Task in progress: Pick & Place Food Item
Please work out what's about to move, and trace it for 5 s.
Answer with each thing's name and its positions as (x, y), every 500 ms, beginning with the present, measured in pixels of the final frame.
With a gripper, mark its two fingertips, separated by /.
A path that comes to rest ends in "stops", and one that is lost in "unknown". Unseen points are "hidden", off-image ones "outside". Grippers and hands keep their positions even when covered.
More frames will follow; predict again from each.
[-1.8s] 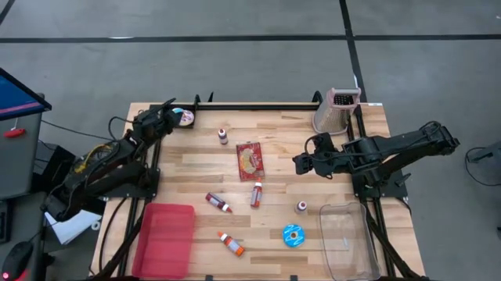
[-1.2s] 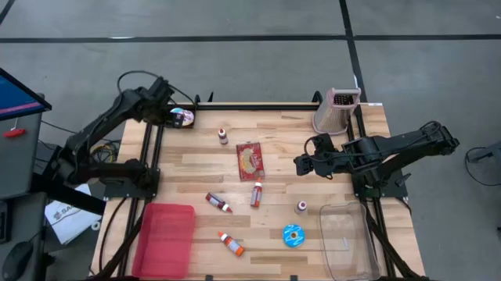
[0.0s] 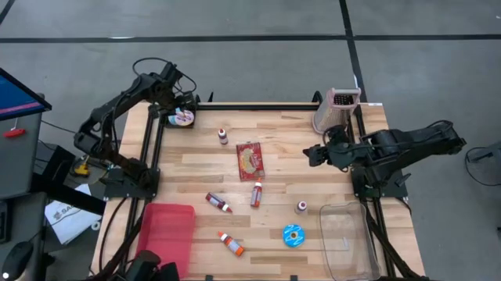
robot's left gripper: (177, 115)/(184, 113) (175, 120)/(181, 117) (182, 120)/(187, 117) (180, 117)/(184, 114) (178, 115)/(182, 113) (174, 114)/(178, 112) (174, 124)/(178, 122) (180, 124)/(184, 121) (175, 118)/(179, 116) stops

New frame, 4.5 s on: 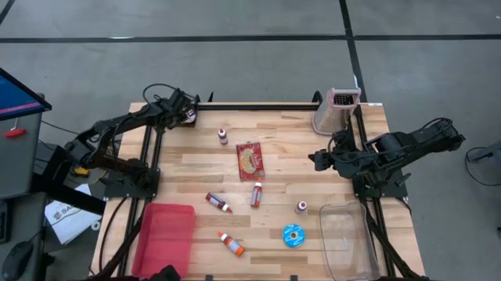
robot's left gripper: (176, 120)/(180, 118) (174, 121)/(179, 119) (175, 125)/(179, 123) (177, 122)/(181, 119) (171, 119)/(175, 116) (179, 130)/(183, 130) (190, 170)/(192, 172) (203, 193)/(204, 200) (203, 197)/(204, 206) stops
robot's right gripper: (309, 156)/(317, 155) (309, 155)/(317, 154) (309, 158)/(317, 157) (309, 159)/(316, 158) (309, 158)/(316, 157) (310, 152)/(318, 151) (310, 165)/(316, 162) (302, 218)/(304, 210) (307, 266)/(306, 257) (305, 279)/(300, 269) (284, 260)/(286, 250)

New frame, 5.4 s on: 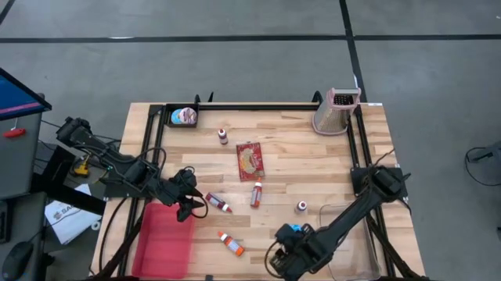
robot's right gripper: (279, 252)/(288, 243) (271, 252)/(284, 249) (277, 238)/(289, 236) (273, 245)/(285, 242) (278, 241)/(291, 238) (280, 238)/(292, 234) (281, 238)/(293, 234) (281, 242)/(293, 238) (282, 241)/(293, 237) (280, 242)/(292, 238) (281, 240)/(288, 238)

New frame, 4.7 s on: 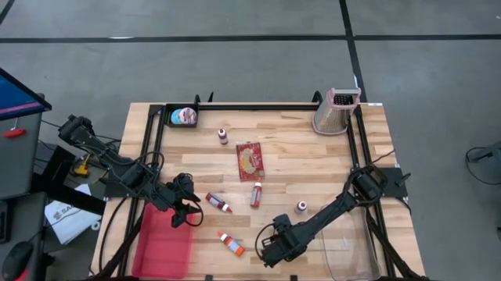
blue sprinkled donut: hidden hidden (252, 253) (230, 257) (229, 246) (231, 234) (232, 225) (231, 217) (231, 209) hidden hidden
robot's left gripper: (200, 201)/(201, 211) (200, 201)/(201, 211) (203, 205)/(200, 216) (212, 205)/(203, 224) (202, 214)/(195, 227) (211, 204)/(214, 206) (225, 213)/(230, 214) (226, 204)/(233, 204) (227, 206)/(236, 202) stops
robot's right gripper: (280, 241)/(291, 238) (276, 244)/(282, 243) (239, 261)/(245, 258) (215, 275)/(220, 273) (224, 252)/(230, 249) (224, 239)/(230, 235) (225, 242)/(231, 237) (232, 238)/(238, 233) (227, 221)/(233, 216) (225, 216)/(231, 211) (225, 215)/(231, 210)

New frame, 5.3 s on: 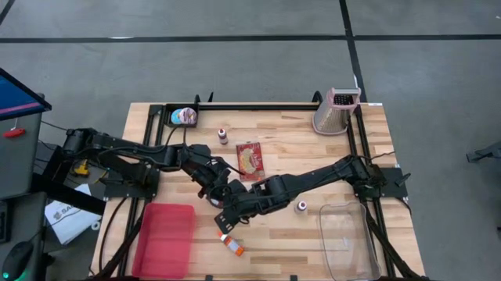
blue sprinkled donut: hidden hidden (230, 208) (231, 208) (232, 208) (232, 207) (232, 206) (231, 205) (230, 204) (230, 200) (229, 195)
robot's left gripper: (231, 203)/(235, 202) (233, 201)/(235, 199) (233, 196)/(236, 195) (230, 197)/(233, 196) (220, 199)/(225, 198) (226, 201)/(232, 198) (229, 203)/(235, 201) (228, 206)/(234, 204) (230, 206)/(233, 204) (227, 203)/(229, 203) (227, 194)/(229, 194)

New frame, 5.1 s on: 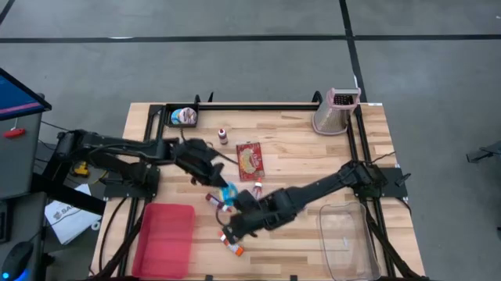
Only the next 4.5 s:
blue sprinkled donut: (229, 194) (214, 135) (186, 98) (168, 108) (173, 116) (174, 114) stops
robot's left gripper: (226, 187)/(228, 187) (207, 133)/(208, 132) (181, 99)/(181, 97) (161, 116)/(161, 115) (166, 118)/(166, 116) (172, 118)/(171, 115) (170, 120)/(168, 115) (172, 117)/(170, 109) (163, 121)/(163, 113) (184, 131)/(187, 128)
robot's right gripper: (232, 224)/(240, 219) (262, 232)/(272, 227) (270, 226)/(279, 221) (264, 216)/(274, 211) (260, 208)/(270, 204) (259, 207)/(268, 204) (257, 208)/(267, 205) (256, 208)/(265, 205) (255, 206)/(265, 203) (256, 203)/(266, 200)

